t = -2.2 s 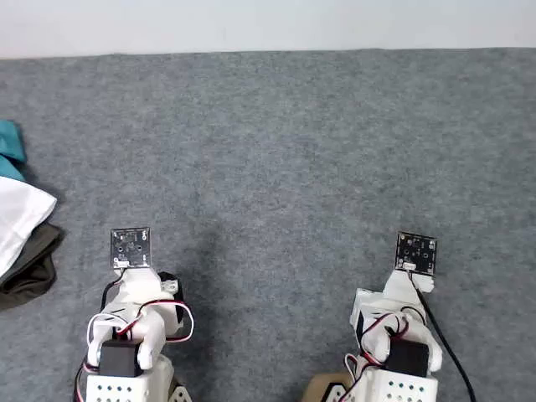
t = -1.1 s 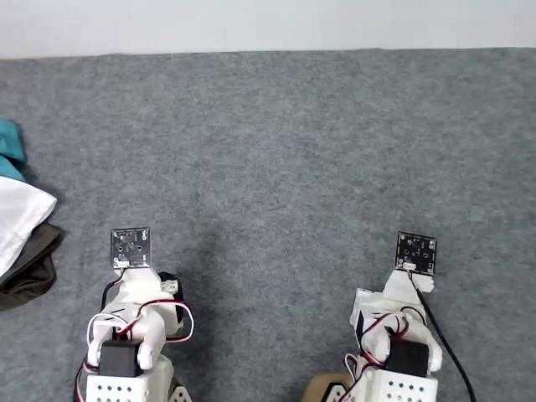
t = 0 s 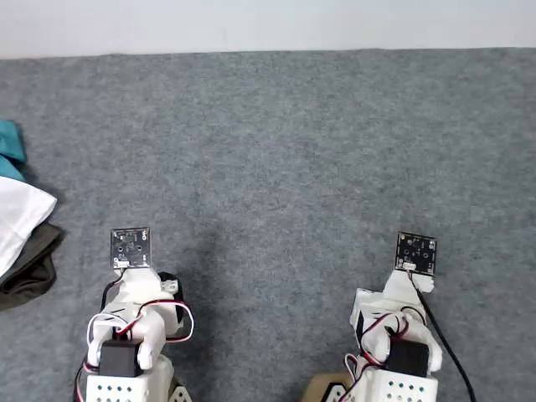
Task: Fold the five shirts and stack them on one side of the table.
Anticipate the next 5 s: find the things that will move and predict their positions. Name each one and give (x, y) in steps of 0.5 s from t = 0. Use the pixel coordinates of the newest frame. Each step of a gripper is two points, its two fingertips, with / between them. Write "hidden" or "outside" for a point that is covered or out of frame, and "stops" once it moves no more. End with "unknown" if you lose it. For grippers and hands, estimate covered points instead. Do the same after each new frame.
left gripper: (153, 275)/(161, 273) (153, 275)/(161, 273) (153, 275)/(161, 273) (153, 275)/(161, 273) (153, 275)/(161, 273) (155, 275)/(162, 273) (156, 275)/(163, 273) (156, 263)/(164, 261) (158, 251)/(165, 249) (145, 237)/(153, 235) (123, 219)/(131, 217)

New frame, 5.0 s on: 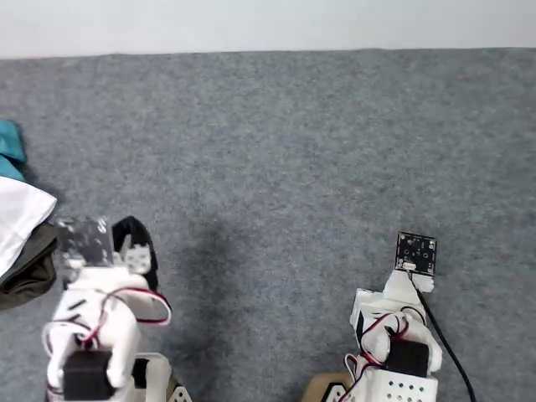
dark olive shirt: (25, 265) hidden hidden hidden (25, 263) (25, 259) (25, 255) (31, 242) (37, 243) stops
left gripper: (123, 219)/(131, 217) (69, 199)/(82, 198) (46, 199)/(65, 198) (24, 199)/(49, 199) (11, 197)/(38, 197) (13, 191)/(38, 190) (15, 184)/(37, 183) (21, 173)/(46, 171) (22, 178)/(52, 181) (28, 179)/(54, 182) (33, 176)/(55, 178)

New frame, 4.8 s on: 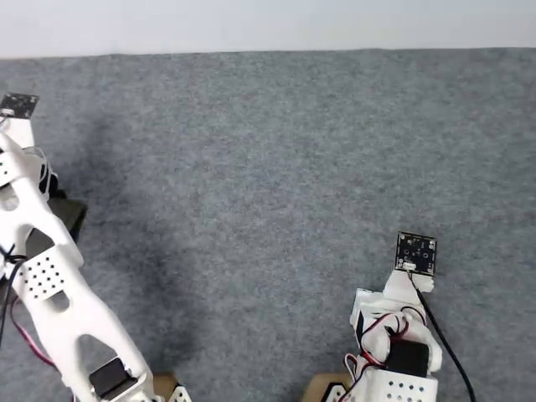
white shirt: (20, 211) (20, 211) (20, 211) (23, 208) (33, 201) (40, 201) (45, 203) (49, 204) (49, 204) (48, 202) (71, 198)
left gripper: (32, 179)/(55, 183) (35, 172)/(55, 171) (47, 176)/(60, 177) (60, 159)/(69, 160) (90, 114)/(99, 114) (80, 119)/(99, 120) (59, 136)/(91, 139) (54, 161)/(97, 169) (77, 184)/(113, 195) (104, 184)/(119, 192) (129, 151)/(138, 154)

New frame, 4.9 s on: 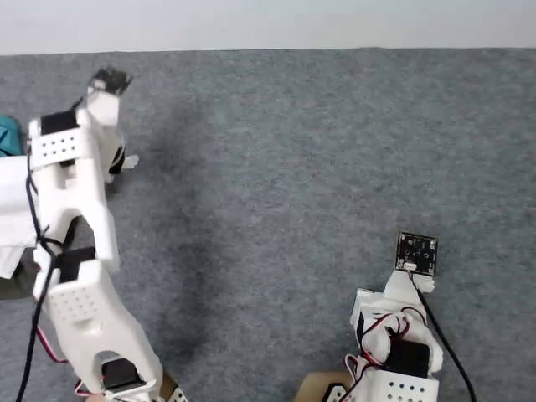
white shirt: (47, 199) (167, 195) (258, 204) (249, 224) (235, 240) (226, 246) (218, 250) (214, 252) stops
teal shirt: (10, 147) (33, 156) (47, 161) stops
left gripper: (109, 162)/(117, 165) (211, 106)/(220, 109) (286, 64)/(294, 69) (199, 104)/(207, 109) (112, 180)/(119, 185) (73, 204)/(87, 213) (46, 214)/(66, 229) (24, 228)/(44, 245) (11, 249)/(21, 262) (0, 267)/(4, 277) (0, 269)/(19, 279)
right gripper: (385, 296)/(394, 298) (385, 296)/(394, 298) (385, 296)/(394, 298) (385, 296)/(394, 298) (385, 296)/(394, 298) (382, 296)/(391, 298) (379, 296)/(387, 298) (376, 291)/(384, 291) (373, 278)/(381, 276) (360, 269)/(369, 264) (321, 272)/(334, 261)

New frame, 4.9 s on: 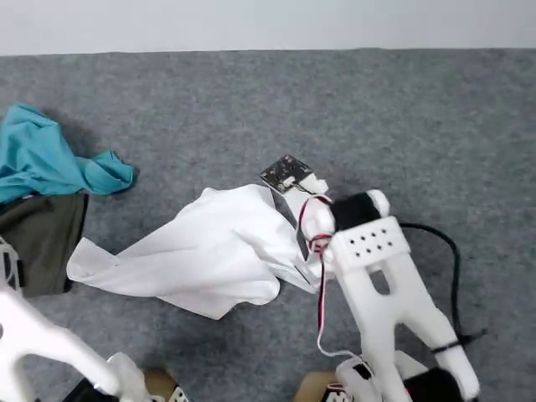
left gripper: (0, 270)/(18, 279) (1, 269)/(22, 277) (5, 267)/(28, 275) (17, 264)/(41, 270) (17, 264)/(42, 270) (20, 265)/(45, 271) (22, 266)/(47, 272) (22, 266)/(47, 272) (22, 266)/(47, 272) (21, 266)/(47, 272) (26, 264)/(51, 269)
right gripper: (325, 270)/(337, 260) (306, 282)/(322, 265) (291, 293)/(310, 269) (288, 296)/(309, 271) (277, 293)/(298, 268) (280, 292)/(300, 268) (283, 290)/(301, 267) (285, 281)/(301, 260) (287, 273)/(301, 254) (289, 254)/(304, 234) (288, 225)/(304, 207)

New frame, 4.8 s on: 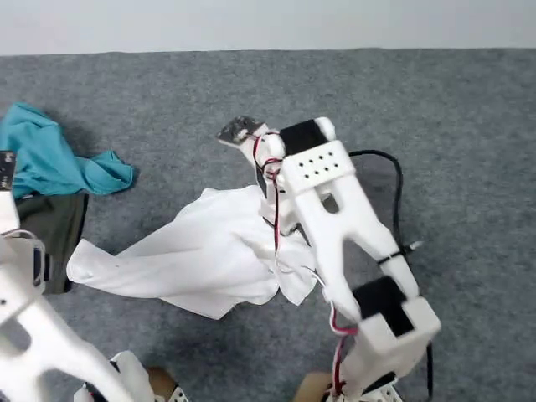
white shirt: (214, 252) (214, 249) (215, 246) (223, 226) (250, 162) (230, 168) (267, 142) (302, 142) (287, 175) (247, 201) (236, 206)
left gripper: (21, 265)/(46, 271) (34, 262)/(59, 267) (47, 260)/(72, 264) (54, 259)/(79, 263) (42, 263)/(68, 266) (45, 268)/(69, 270) (46, 269)/(70, 271) (47, 270)/(71, 272) (52, 274)/(75, 276) (57, 281)/(79, 281) (60, 281)/(82, 281)
right gripper: (290, 232)/(308, 211) (285, 215)/(299, 201) (279, 199)/(289, 190) (285, 147)/(292, 142) (302, 84)/(310, 78) (209, 96)/(216, 90) (288, 42)/(296, 36) (362, 11)/(372, 3) (295, 67)/(303, 59) (155, 159)/(162, 152) (154, 172)/(171, 142)

